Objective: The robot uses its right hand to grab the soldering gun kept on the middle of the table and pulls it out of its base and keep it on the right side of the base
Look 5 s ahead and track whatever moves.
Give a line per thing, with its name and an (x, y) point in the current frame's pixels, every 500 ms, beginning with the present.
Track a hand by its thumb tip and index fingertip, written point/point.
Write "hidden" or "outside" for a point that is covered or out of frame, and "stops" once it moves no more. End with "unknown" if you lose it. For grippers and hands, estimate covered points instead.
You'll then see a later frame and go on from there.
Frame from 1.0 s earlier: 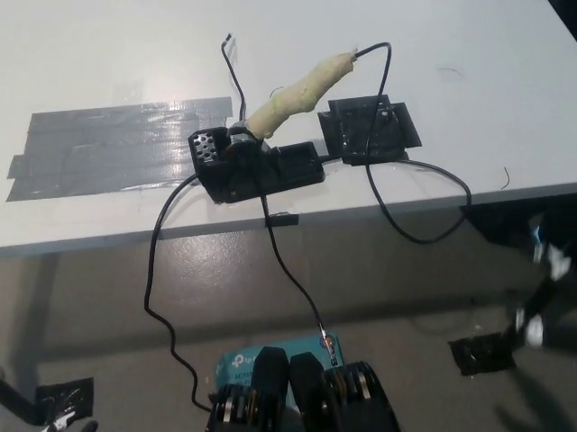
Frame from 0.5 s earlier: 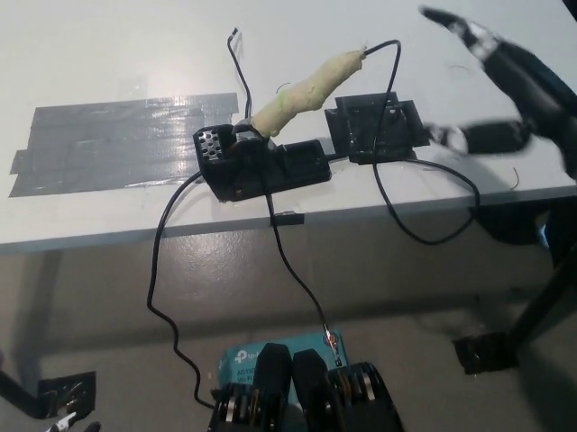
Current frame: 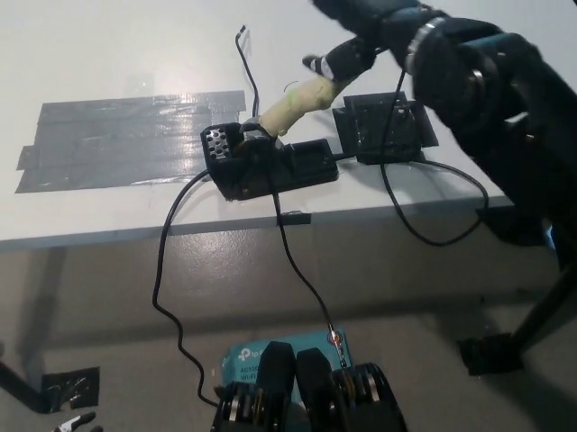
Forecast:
soldering iron with yellow taped handle: (298, 97) (298, 97) (300, 97) (305, 99) (307, 104) (318, 99) (366, 61) (406, 59) (414, 141) (417, 158) (423, 165)
right robot hand: (304, 61)/(278, 0) (305, 90)/(258, 17) (343, 146)/(290, 73) (346, 135)/(296, 71) (342, 122)/(289, 62) (350, 112)/(312, 73) (399, 72)/(371, 30) (437, 72)/(417, 29) (446, 155)/(431, 115) (446, 175)/(429, 129) (447, 173)/(429, 99)
left robot hand: (101, 428)/(94, 415) (112, 429)/(109, 418) (123, 430)/(119, 418) (129, 430)/(126, 419) (136, 430)/(133, 419) (141, 430)/(138, 422) (137, 430)/(132, 429) outside outside outside outside

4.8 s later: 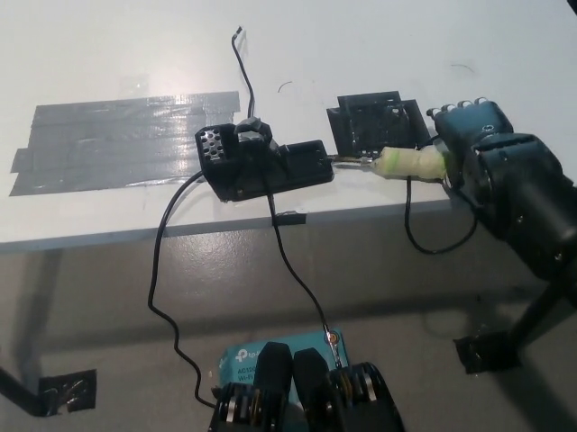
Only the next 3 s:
right robot hand: (447, 183)/(429, 112) (447, 159)/(429, 79) (486, 218)/(474, 138) (515, 351)/(516, 307) (521, 377)/(519, 341) (517, 381)/(520, 344) (512, 390)/(519, 353)
left robot hand: outside outside outside (133, 430)/(130, 426) outside outside (124, 430)/(119, 430)

